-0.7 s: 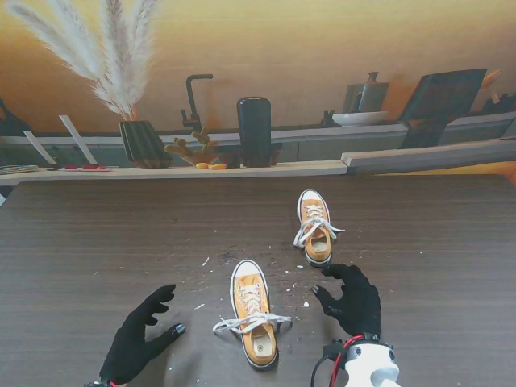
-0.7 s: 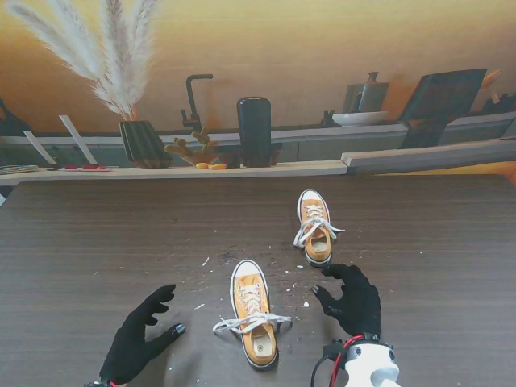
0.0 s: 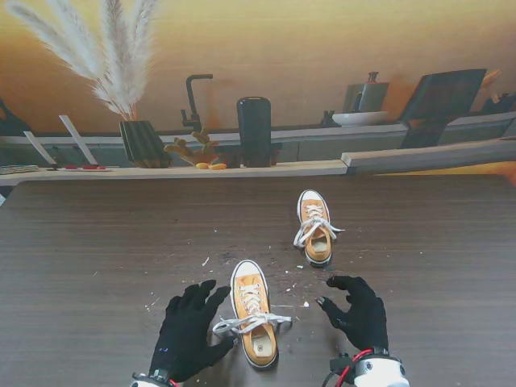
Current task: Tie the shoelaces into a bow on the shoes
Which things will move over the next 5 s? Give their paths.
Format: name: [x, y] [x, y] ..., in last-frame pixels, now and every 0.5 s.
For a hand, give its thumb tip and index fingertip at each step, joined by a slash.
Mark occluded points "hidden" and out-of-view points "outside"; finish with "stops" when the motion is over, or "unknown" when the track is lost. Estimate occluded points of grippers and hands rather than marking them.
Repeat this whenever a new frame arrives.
orange canvas sneaker: [254, 314] [254, 314] [254, 314] [254, 314] [251, 314] [242, 304] [249, 254] [262, 226] [271, 230] [272, 236] [272, 236]
left black robot hand: [235, 340]/[228, 289] [244, 336]/[246, 289] [254, 335]/[259, 291] [261, 331]/[270, 291] [253, 327]/[268, 298] [245, 312]/[257, 289] [254, 262]/[263, 236] [267, 234]/[275, 210] [275, 236]/[284, 212] [276, 245]/[281, 220] [277, 251]/[275, 225]
right black robot hand: [319, 300]/[328, 282] [320, 303]/[327, 286] [321, 304]/[327, 287] [326, 304]/[331, 288] [327, 304]/[331, 289] [322, 306]/[326, 293] [319, 308]/[323, 293] stops

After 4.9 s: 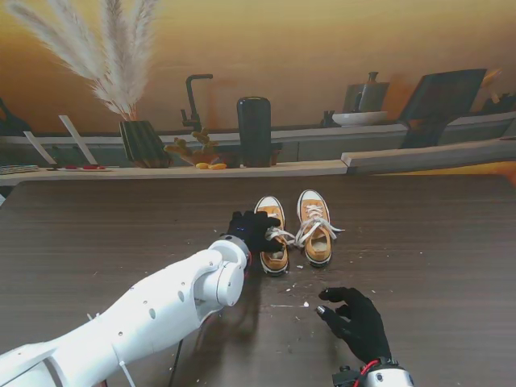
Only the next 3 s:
left black robot hand: [281, 247]/[279, 222] [260, 268]/[257, 236] [238, 289]/[236, 251] [222, 306]/[219, 269] [214, 315]/[210, 281] [214, 318]/[210, 282] [217, 320]/[214, 286]
right black robot hand: [318, 310]/[320, 295] [315, 311]/[317, 295] [312, 313]/[313, 295] [308, 316]/[309, 296] [310, 316]/[311, 295] [311, 314]/[314, 288] [312, 314]/[314, 288]

